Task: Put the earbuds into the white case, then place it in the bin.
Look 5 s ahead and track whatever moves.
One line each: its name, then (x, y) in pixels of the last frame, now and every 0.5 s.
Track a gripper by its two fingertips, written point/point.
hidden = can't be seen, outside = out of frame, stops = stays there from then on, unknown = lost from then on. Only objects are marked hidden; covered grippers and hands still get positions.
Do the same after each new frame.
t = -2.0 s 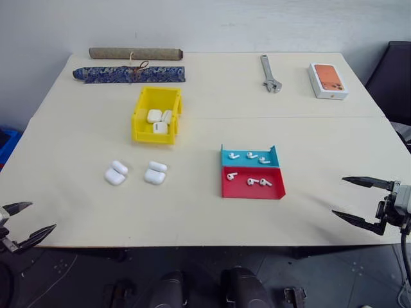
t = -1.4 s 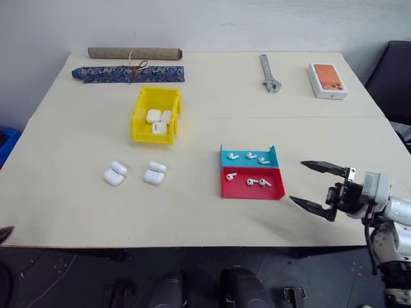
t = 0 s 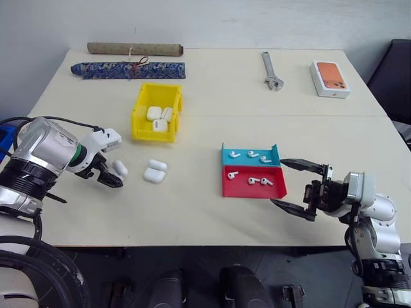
white earbud charging case: (116, 173) (118, 172) (120, 171) (136, 177) (176, 188) (208, 198) (207, 199) (205, 201) (204, 202) (204, 202) (199, 199)
white earbud: (266, 182) (267, 182) (268, 181) (267, 181) (268, 182) (274, 185) stops
left black two-finger gripper: (107, 165)/(123, 186) (108, 167)/(121, 187) (111, 167)/(125, 185) (127, 171)/(142, 190) (170, 178)/(184, 203) (204, 185)/(218, 214) (203, 186)/(217, 216) (201, 188)/(215, 218) (200, 189)/(214, 219) (200, 189)/(214, 219) (195, 185)/(209, 217)
right black two-finger gripper: (279, 160)/(270, 200) (280, 158)/(270, 196) (280, 157)/(270, 195) (285, 160)/(276, 196) (299, 167)/(292, 197) (290, 180)/(288, 196) (284, 179)/(283, 194) (278, 178)/(278, 191) (273, 178)/(274, 189) (273, 181)/(273, 187) (273, 180)/(272, 186)

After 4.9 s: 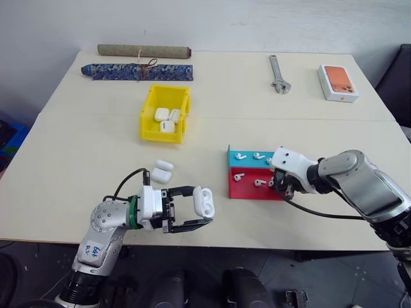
white earbud charging case: (204, 203) (182, 183) (193, 180) (204, 176) (209, 175) (203, 175) (197, 176) (190, 179) stops
white earbud: (274, 184) (273, 176) (250, 170) (227, 163) (214, 159) (207, 164) (201, 168) (195, 172) stops
left black two-finger gripper: (199, 189)/(213, 220) (180, 173)/(192, 203) (191, 169)/(203, 201) (202, 166)/(215, 198) (207, 164)/(220, 196) (200, 165)/(213, 196) (194, 166)/(206, 196) (188, 169)/(200, 199) stops
right black two-finger gripper: (274, 182)/(274, 187) (270, 173)/(268, 182) (247, 165)/(245, 175) (224, 156)/(222, 168) (218, 151)/(214, 166) (246, 150)/(240, 174) (275, 148)/(265, 181) (289, 153)/(281, 179) (272, 144)/(268, 160) (267, 145)/(265, 158) (268, 150)/(267, 161)

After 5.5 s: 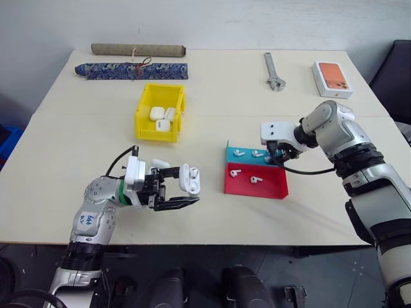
white earbud charging case: (189, 180) (189, 180) (189, 180) (189, 180) (189, 180) (189, 180) (189, 180) (191, 177) (198, 166) (196, 164) (198, 156)
white earbud: (194, 173) (193, 173) (193, 172) (193, 172) (193, 172) (193, 172) (193, 172) (195, 169) (202, 159) (200, 157) (201, 149)
white earbud: (257, 154) (257, 154) (256, 153) (256, 153) (256, 153) (256, 153) (256, 153) (256, 145) (247, 120) (214, 148) (201, 158)
left black two-finger gripper: (188, 171)/(200, 199) (188, 170)/(199, 198) (187, 170)/(199, 198) (187, 170)/(199, 198) (188, 170)/(200, 198) (188, 170)/(199, 198) (188, 170)/(199, 198) (189, 167)/(201, 195) (197, 157)/(209, 185) (194, 155)/(206, 182) (196, 148)/(208, 174)
right black two-finger gripper: (269, 155)/(268, 163) (267, 152)/(267, 162) (266, 150)/(267, 161) (256, 146)/(256, 157) (253, 148)/(254, 158) (253, 149)/(253, 157) (254, 150)/(254, 156) (254, 142)/(253, 148) (244, 118)/(243, 126) (212, 145)/(211, 153) (200, 154)/(198, 163)

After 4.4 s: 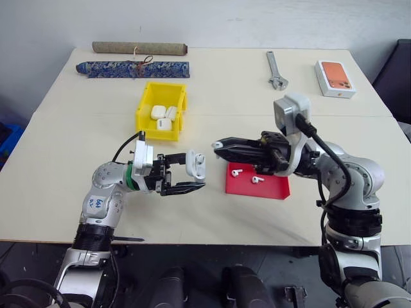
white earbud charging case: (196, 166) (198, 156) (198, 157) (201, 159) (203, 158) (212, 159) (220, 163) (218, 164) (216, 165) (219, 168) (206, 158)
white earbud: (200, 159) (201, 149) (201, 150) (204, 152) (207, 151) (216, 154) (224, 158) (221, 159) (219, 160) hidden hidden
white earbud: (218, 146) (201, 158) (201, 158) (203, 160) (207, 161) (216, 165) (224, 168) (222, 170) (220, 171) hidden hidden
left black two-finger gripper: (194, 157)/(205, 184) (196, 148)/(208, 174) (195, 149)/(207, 176) (198, 151)/(209, 178) (200, 150)/(212, 176) (208, 149)/(218, 175) (214, 151)/(223, 176) (213, 153)/(221, 178) (212, 155)/(218, 180) (215, 157)/(221, 182) (201, 149)/(210, 172)
right black two-finger gripper: (215, 142)/(214, 151) (200, 155)/(198, 164) (200, 154)/(197, 162) (202, 155)/(199, 164) (216, 159)/(218, 179) (216, 155)/(219, 170) (204, 149)/(204, 153) (210, 148)/(211, 152) (216, 148)/(217, 151) (214, 157)/(214, 161) (243, 147)/(242, 153)

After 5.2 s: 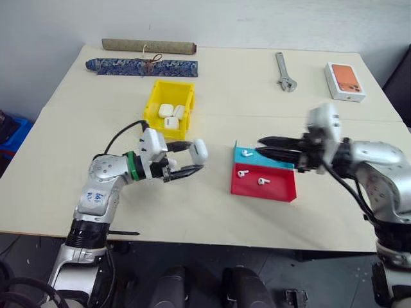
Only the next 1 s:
white earbud charging case: (199, 152) (161, 91) (161, 122)
left black two-finger gripper: (194, 144)/(204, 166) (154, 92)/(171, 101) (157, 96)/(179, 111)
right black two-finger gripper: (258, 141)/(255, 149) (326, 132)/(297, 157) (320, 141)/(292, 167)

